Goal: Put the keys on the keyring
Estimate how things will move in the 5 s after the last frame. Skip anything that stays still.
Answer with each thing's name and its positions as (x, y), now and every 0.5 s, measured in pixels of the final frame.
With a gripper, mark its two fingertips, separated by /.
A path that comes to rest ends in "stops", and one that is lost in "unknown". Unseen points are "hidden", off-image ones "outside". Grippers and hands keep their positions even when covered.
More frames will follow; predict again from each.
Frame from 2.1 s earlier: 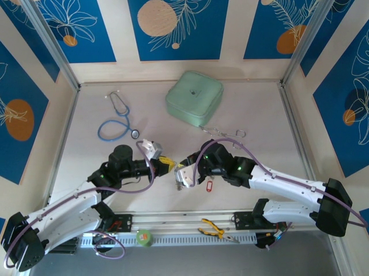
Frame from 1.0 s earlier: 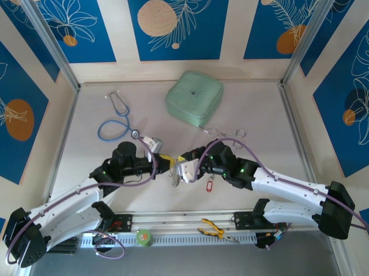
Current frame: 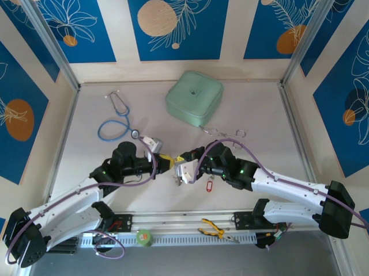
key with black tag: (177, 163) (177, 164) (178, 165) (179, 167) (179, 169) (179, 169) (178, 169) (180, 169) (178, 170) (178, 170) (180, 168)
robot's right gripper: (178, 158)/(178, 158) (179, 160)/(179, 160) (179, 163)/(179, 163) (186, 168)/(186, 159) (184, 165)/(184, 159) (180, 168)/(180, 163) (178, 168)/(177, 165) (180, 166)/(179, 166) (180, 166)/(180, 166) (178, 165)/(178, 164) (182, 166)/(182, 159)

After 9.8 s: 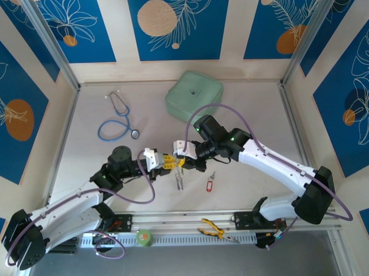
robot's right gripper: (180, 165)/(180, 164) (179, 164)/(179, 164) (184, 162)/(183, 154) (181, 164)/(180, 157) (179, 163)/(178, 160) (180, 163)/(180, 163) (181, 163)/(181, 163) (184, 162)/(185, 154) (181, 158)/(184, 153) (181, 159)/(184, 156) (183, 160)/(183, 159)

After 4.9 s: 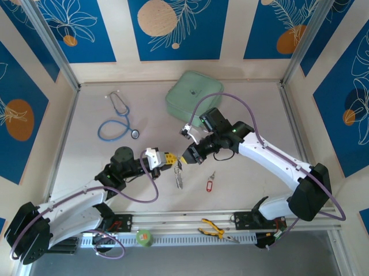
robot's right gripper: (182, 160)/(183, 159) (182, 159)/(182, 159) (185, 167)/(187, 161) (183, 163)/(184, 156) (182, 161)/(182, 160) (181, 159)/(181, 159) (184, 160)/(184, 152) (187, 162)/(188, 155) (185, 163)/(185, 156) (181, 164)/(181, 159) (182, 162)/(182, 162)

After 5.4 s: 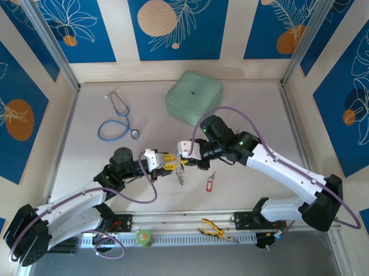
metal keyring plate: (180, 170) (178, 172) (179, 168) (178, 169) (179, 168) (178, 166) (174, 169) (175, 169) (180, 167) (174, 160) (158, 165)
key with black tag: (182, 168) (180, 170) (180, 167) (180, 165) (180, 164) (181, 163) (182, 164) (183, 163) (185, 161) (173, 156) (158, 151)
robot's left gripper: (176, 159)/(177, 164) (177, 161)/(177, 164) (177, 161)/(177, 162) (177, 160)/(177, 160) (178, 157)/(178, 158) (178, 157)/(178, 157) (179, 158)/(179, 159) (179, 161)/(179, 162) (177, 154)/(180, 165) (139, 130)/(157, 143) (122, 129)/(144, 133)
robot's right gripper: (182, 160)/(182, 160) (180, 162)/(180, 162) (187, 158)/(188, 150) (185, 164)/(186, 159) (181, 167)/(182, 161) (183, 163)/(184, 160) (181, 167)/(181, 166) (185, 160)/(185, 160) (188, 159)/(188, 159) (173, 155)/(173, 155) (171, 164)/(171, 164)

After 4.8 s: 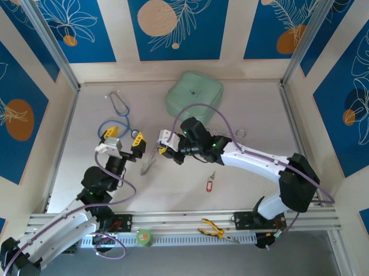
metal keyring plate: (150, 159) (170, 172) (172, 171) stops
robot's left gripper: (119, 128)/(140, 132) (128, 130)/(149, 135) (132, 131)/(153, 137) (133, 133)/(153, 139) (137, 135)/(157, 140) (138, 135)/(158, 140) (138, 135)/(158, 140) (138, 134)/(157, 139) stops
robot's right gripper: (161, 151)/(161, 150) (190, 178)/(190, 177) (199, 173)/(199, 172) (195, 164)/(198, 157) (190, 175)/(195, 175) (190, 179)/(195, 180) (190, 180)/(193, 181) (189, 179)/(191, 180) (189, 178)/(190, 178) (192, 176)/(192, 176) (191, 176)/(191, 175)

